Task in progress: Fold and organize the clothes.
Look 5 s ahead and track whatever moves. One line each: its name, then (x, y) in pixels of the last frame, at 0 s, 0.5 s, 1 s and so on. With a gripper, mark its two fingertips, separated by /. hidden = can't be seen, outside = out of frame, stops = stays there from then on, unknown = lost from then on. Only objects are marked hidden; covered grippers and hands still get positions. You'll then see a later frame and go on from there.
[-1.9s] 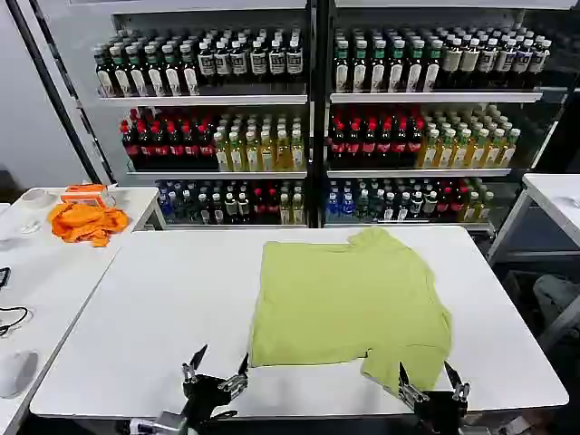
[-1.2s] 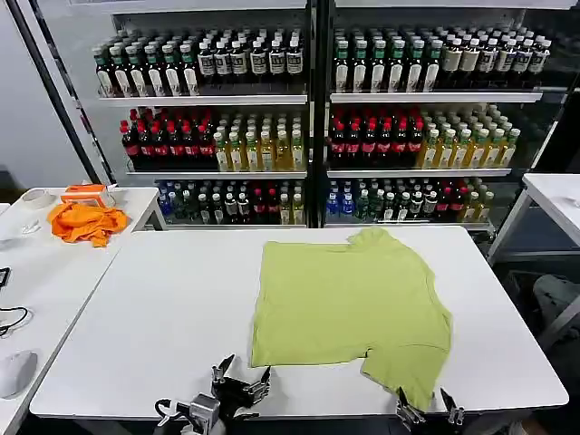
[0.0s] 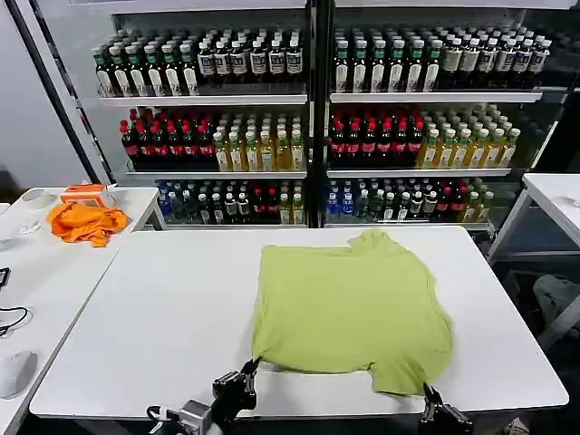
lime green T-shirt: (353, 311) (348, 313) (346, 303) (344, 298) (344, 298) (344, 298) (346, 302) (348, 306) (348, 323) (347, 339) (345, 341)
robot's left gripper: (259, 362)/(259, 362) (251, 355)/(252, 355) (250, 339)/(250, 339) (242, 319)/(270, 326) (241, 320)/(270, 327) (257, 334)/(258, 334) (258, 341)/(259, 341) (260, 344)/(260, 344) (248, 361)/(259, 363) (228, 383)/(263, 391) (218, 342)/(251, 349)
robot's right gripper: (427, 374)/(427, 374) (428, 343)/(428, 343) (423, 312)/(423, 312) (401, 304)/(434, 301) (405, 313)/(438, 310) (438, 333)/(438, 333) (437, 340)/(437, 340) (436, 348)/(436, 348) (424, 380)/(461, 378) (429, 359)/(469, 355) (406, 295)/(439, 295)

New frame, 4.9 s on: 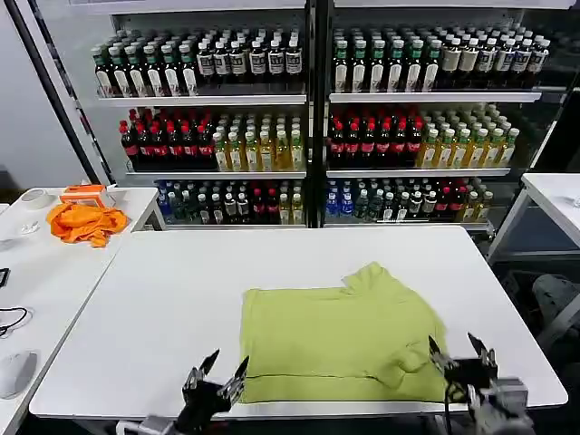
robot's left gripper: (218, 353)/(252, 360) (228, 303)/(258, 308) (251, 293)/(251, 293) (253, 295)/(253, 296) (257, 297)/(257, 297) (255, 290)/(255, 290) (252, 290)/(252, 290) (255, 293)/(256, 293) (254, 294)/(255, 295) (255, 294)/(256, 295) (251, 291)/(252, 291)
robot's right gripper: (414, 308)/(448, 306) (381, 266)/(409, 266) (378, 268)/(378, 268) (375, 270)/(375, 270) (376, 264)/(376, 264) (384, 257)/(384, 257) (371, 266)/(400, 266) (366, 260)/(388, 261) (372, 266)/(372, 266) (374, 264)/(374, 264) (377, 257)/(377, 257)

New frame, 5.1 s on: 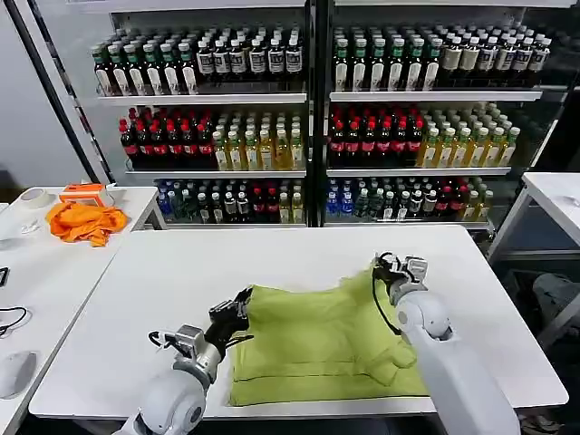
lime green T-shirt: (336, 340) (335, 345) (339, 356) (338, 362) (338, 362) (337, 362) (337, 362) (337, 363) (334, 364) stops
robot's left gripper: (252, 291)/(252, 291) (251, 301)/(251, 302) (248, 327)/(249, 327) (230, 333)/(261, 339) (225, 336)/(257, 340) (246, 351)/(247, 351) (245, 358)/(245, 358) (244, 360)/(245, 360) (215, 353)/(247, 348) (212, 355)/(244, 354) (221, 360)/(253, 358)
robot's right gripper: (377, 259)/(377, 259) (397, 277)/(397, 277) (412, 304)/(412, 304) (394, 319)/(425, 321) (399, 323)/(432, 324) (400, 333)/(434, 335) (403, 333)/(438, 335) (407, 330)/(442, 332) (407, 332)/(443, 333) (409, 333)/(445, 335) (411, 334)/(447, 336)

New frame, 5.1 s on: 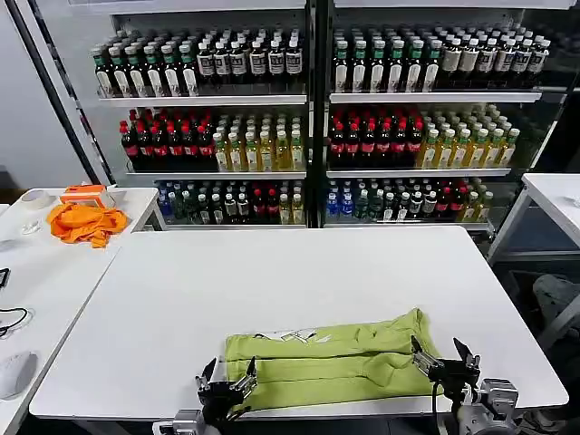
lime green T-shirt: (333, 364) (333, 364) (333, 364) (324, 363) (299, 362) (279, 362) (279, 362) (279, 362) (277, 362) (245, 359) (208, 351)
robot's left gripper: (222, 362)/(255, 361) (244, 366)/(244, 366) (243, 367)/(244, 367) (234, 358)/(234, 358) (195, 341)/(196, 341) (163, 342)/(195, 337) (168, 340)/(199, 335) (191, 345)/(191, 345) (190, 347)/(191, 346) (164, 338)/(165, 338) (107, 310)/(108, 310)

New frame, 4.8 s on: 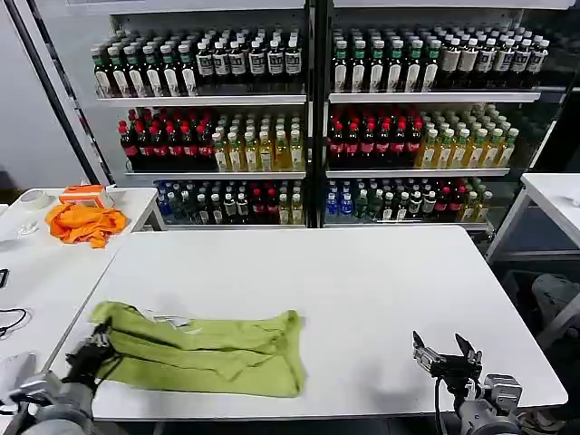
lime green T-shirt: (201, 353) (219, 350) (234, 350) (238, 353) (238, 353) (238, 353) (241, 353) (217, 346) (173, 333) (129, 320) (134, 335)
robot's left gripper: (114, 323)/(114, 323) (149, 296)/(149, 296) (233, 308)/(239, 305) (254, 328)/(279, 323) (219, 328)/(246, 323) (192, 343)/(219, 335) (208, 339)/(209, 339) (210, 339)/(210, 339) (203, 331)/(204, 331) (115, 289)/(115, 289) (141, 301)/(141, 301)

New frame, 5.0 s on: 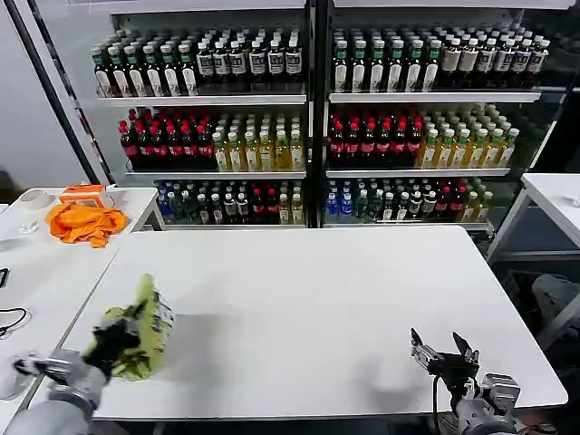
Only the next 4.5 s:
lime green T-shirt: (134, 335) (169, 333) (208, 330) (240, 328) (266, 326) (266, 326) (266, 326) (262, 327) (274, 324) (298, 319)
robot's left gripper: (141, 301)/(141, 301) (210, 315)/(210, 315) (252, 320)/(253, 320) (288, 302)/(317, 307) (256, 290)/(285, 291) (184, 298)/(215, 294) (167, 304)/(199, 300) (161, 305)/(194, 301) (165, 305)/(197, 300) (171, 306)/(203, 302)
robot's right gripper: (411, 327)/(447, 330) (413, 330)/(449, 333) (417, 327)/(453, 330) (413, 321)/(449, 324) (378, 302)/(409, 307) (327, 301)/(352, 309) (304, 307)/(317, 310) (300, 312)/(300, 312) (316, 306)/(316, 306) (333, 297)/(361, 299)

